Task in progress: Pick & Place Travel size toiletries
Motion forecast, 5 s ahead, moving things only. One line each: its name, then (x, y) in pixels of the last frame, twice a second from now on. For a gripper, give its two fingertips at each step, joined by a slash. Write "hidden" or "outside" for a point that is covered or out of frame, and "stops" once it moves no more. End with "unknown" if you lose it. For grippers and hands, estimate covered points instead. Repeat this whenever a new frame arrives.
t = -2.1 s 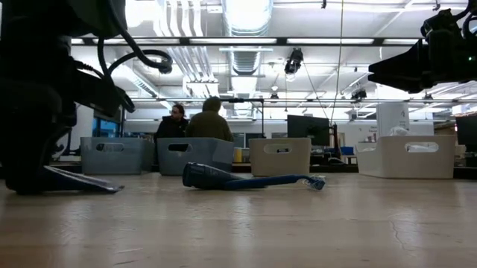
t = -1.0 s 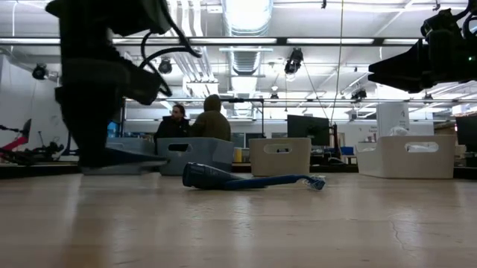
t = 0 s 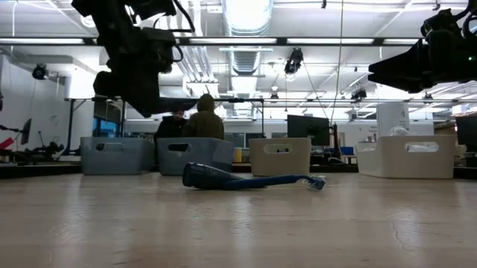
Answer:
blue and white toothpaste tube: (170, 105) (164, 95) (137, 109) (118, 128) (116, 148) (115, 162) hidden hidden hidden hidden hidden
robot's left gripper: (158, 106)/(166, 98) (158, 97)/(167, 91) (132, 111)/(142, 109) (114, 132)/(125, 132) (119, 146)/(129, 147) (116, 148)/(129, 149) (125, 128)/(138, 129) (138, 101)/(151, 99) (164, 79)/(175, 75) (195, 40)/(202, 31) (217, 36)/(223, 23)

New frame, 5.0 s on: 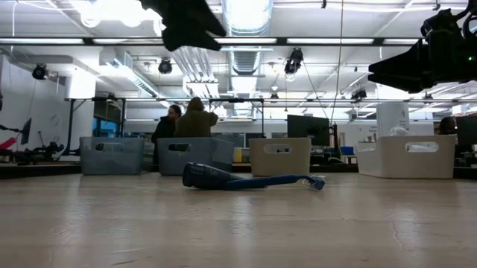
dark blue toiletry tube: (219, 177) (219, 177) (219, 177) (219, 177) (219, 177) (220, 177) (222, 177) (234, 174) (245, 159) (248, 118) (236, 86)
robot's left gripper: (217, 36)/(223, 23) (254, 49)/(260, 29) (254, 82)/(257, 58) (232, 124)/(231, 112) (223, 152)/(221, 149) (215, 163)/(215, 164) (209, 166)/(211, 166) (224, 157)/(224, 157) (236, 141)/(238, 139) (239, 109)/(244, 105) (221, 79)/(227, 75)

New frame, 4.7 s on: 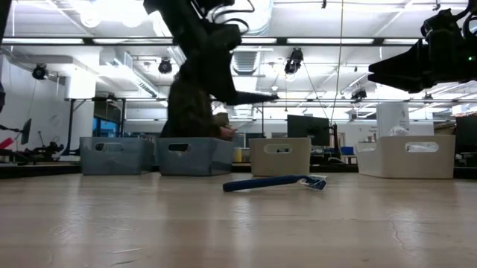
dark blue toiletry tube: (249, 98) (228, 79) (200, 82) (164, 93) (135, 111) (114, 135) (107, 151) hidden hidden hidden hidden
translucent gray bin: (117, 156) (117, 156) (117, 156) (117, 156) (117, 156) (117, 156) (111, 156) (107, 156) stops
robot's left gripper: (234, 91)/(240, 87) (214, 75)/(221, 72) (190, 79)/(197, 77) (154, 88)/(161, 89) (129, 106)/(137, 108) (103, 133)/(114, 134) (105, 149)/(116, 148) (107, 156)/(119, 155) (121, 138)/(140, 136) (144, 100)/(160, 96) (179, 68)/(193, 58)

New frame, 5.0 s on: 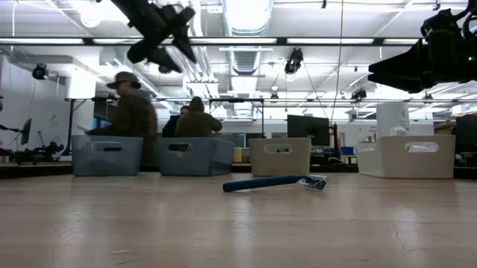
blue disposable razor: (274, 182) (274, 182) (274, 182) (274, 182) (274, 182) (276, 176) (278, 170) (277, 159) (267, 130) (256, 101) (238, 86)
robot's left gripper: (179, 68)/(193, 58) (209, 49)/(221, 33) (244, 69)/(258, 54) (286, 87)/(298, 83) (296, 121)/(307, 119) (281, 155)/(290, 157) (277, 163)/(280, 163) (283, 136)/(285, 136) (274, 86)/(276, 84) (252, 63)/(254, 61) (238, 75)/(240, 75)

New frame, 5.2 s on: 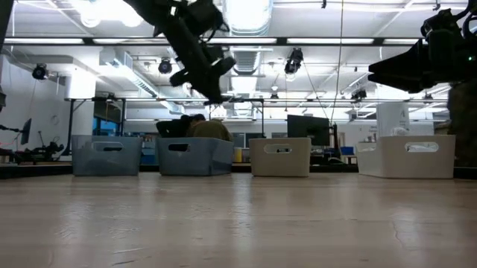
robot's left gripper: (223, 91)/(225, 91) (194, 128)/(196, 127) (196, 135)/(199, 135) (194, 135)/(205, 132) (210, 110)/(221, 106) (226, 79)/(236, 74) (241, 39)/(246, 31) (198, 36)/(201, 26) (169, 45)/(167, 34) (151, 44)/(145, 30) (143, 53)/(136, 39)

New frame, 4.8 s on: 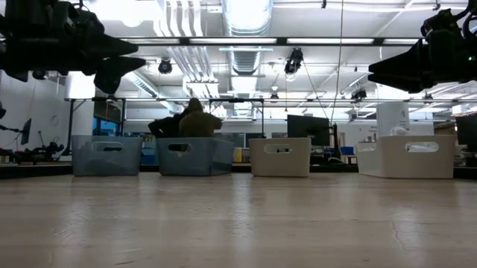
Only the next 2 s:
robot's left gripper: (147, 52)/(140, 38) (144, 55)/(137, 41) (143, 51)/(135, 38) (140, 47)/(129, 32) (140, 47)/(129, 32)

